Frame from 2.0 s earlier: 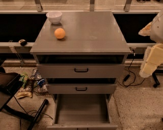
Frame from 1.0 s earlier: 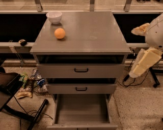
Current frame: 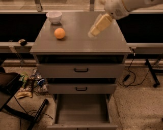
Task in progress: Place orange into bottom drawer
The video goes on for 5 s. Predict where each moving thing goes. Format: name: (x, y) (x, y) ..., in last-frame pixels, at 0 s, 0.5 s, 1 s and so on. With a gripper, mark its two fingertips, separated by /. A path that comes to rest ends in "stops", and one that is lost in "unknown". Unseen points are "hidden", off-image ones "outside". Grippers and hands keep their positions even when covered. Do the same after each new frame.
robot gripper: (90, 35)/(98, 1) (82, 33)/(90, 1) (74, 30)/(81, 1) (65, 30)/(71, 2) (58, 30)/(64, 6) (55, 31)/(60, 9) (54, 33)/(60, 11) (53, 36)/(58, 16) (52, 41)/(58, 24) (53, 40)/(57, 28) (54, 40)/(57, 30)

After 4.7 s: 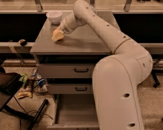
orange: (58, 34) (59, 35) (59, 35) (62, 36) (72, 41) (81, 45) (86, 61) (88, 75) (89, 78) (90, 85) (91, 95)
robot gripper: (53, 40)/(57, 30) (54, 40)/(57, 30) (54, 40)/(57, 31) (57, 42)/(60, 32) (65, 47)/(68, 37) (73, 52)/(77, 41) (78, 66)/(82, 57) (81, 80)/(84, 72) (82, 82)/(85, 75) (83, 89)/(86, 82) (85, 98)/(88, 92)

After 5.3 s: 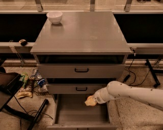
orange: (92, 101) (91, 102) (90, 103) (91, 103) (93, 103) (94, 105) (93, 107) (94, 106) (92, 108) (91, 112) (91, 116)
robot gripper: (86, 104)/(88, 98) (86, 104)/(88, 99) (85, 105)/(87, 100) (86, 106)/(89, 101) (88, 105)/(90, 101) (89, 106)/(91, 103) (89, 107)/(90, 104) (89, 106)/(91, 103) (88, 110)/(90, 106) (87, 112)/(89, 108) (86, 113)/(89, 107)

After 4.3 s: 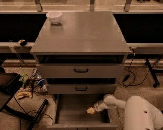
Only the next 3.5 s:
orange: (91, 110) (91, 114) (90, 118) (90, 121) stops
robot gripper: (87, 112)/(89, 108) (86, 113)/(89, 107) (86, 113)/(88, 107) (85, 114)/(88, 106) (86, 114)/(89, 106) (93, 114)/(95, 105) (100, 115)/(102, 104) (105, 116)/(107, 103)

